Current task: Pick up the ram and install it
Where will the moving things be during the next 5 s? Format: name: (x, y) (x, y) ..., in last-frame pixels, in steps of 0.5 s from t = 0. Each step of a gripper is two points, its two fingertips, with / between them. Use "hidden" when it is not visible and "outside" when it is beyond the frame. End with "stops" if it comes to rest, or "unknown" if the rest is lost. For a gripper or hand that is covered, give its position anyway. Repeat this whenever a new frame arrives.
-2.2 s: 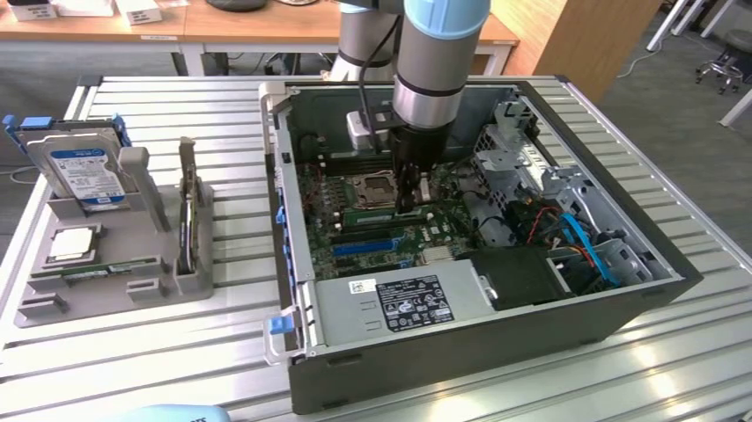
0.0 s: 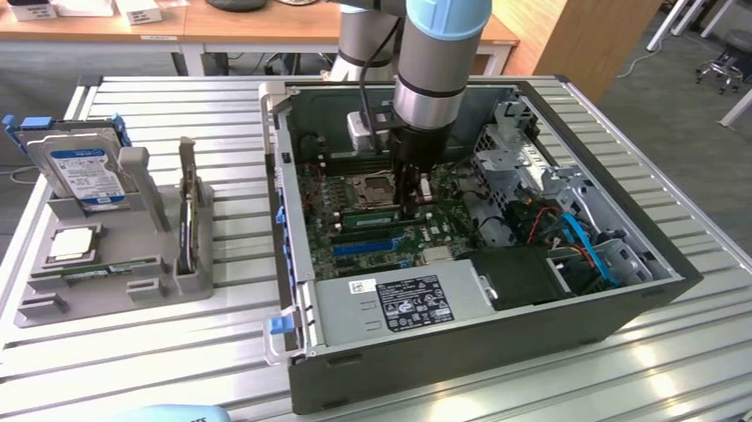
gripper: (400, 204)/(405, 218) (399, 204)/(404, 217) (399, 203)/(404, 217) (399, 203)/(404, 217) (399, 203)/(404, 217) (399, 203)/(404, 217) (399, 201)/(404, 215) (400, 198)/(405, 212) (401, 193)/(406, 207) (402, 189)/(407, 202) (403, 186)/(408, 200)

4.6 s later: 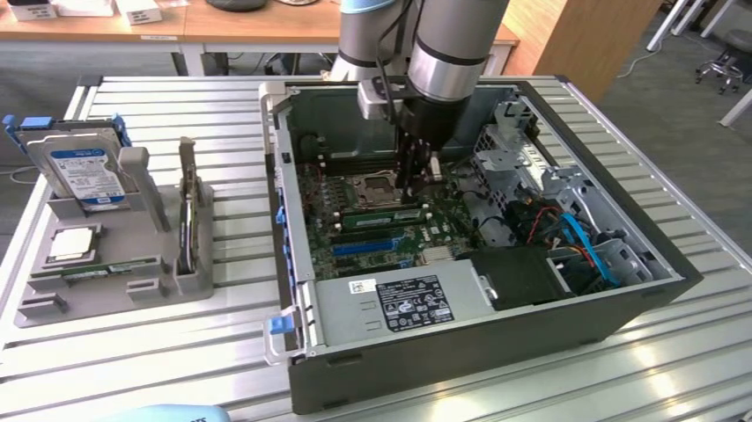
gripper: (402, 188)/(407, 202) (403, 186)/(408, 200) (403, 186)/(408, 200) (403, 186)/(408, 200) (403, 186)/(408, 200) (405, 191)/(406, 195) (405, 193)/(405, 193) (405, 193)/(405, 193) (408, 192)/(408, 193) (416, 192)/(416, 192) (423, 191)/(423, 191)

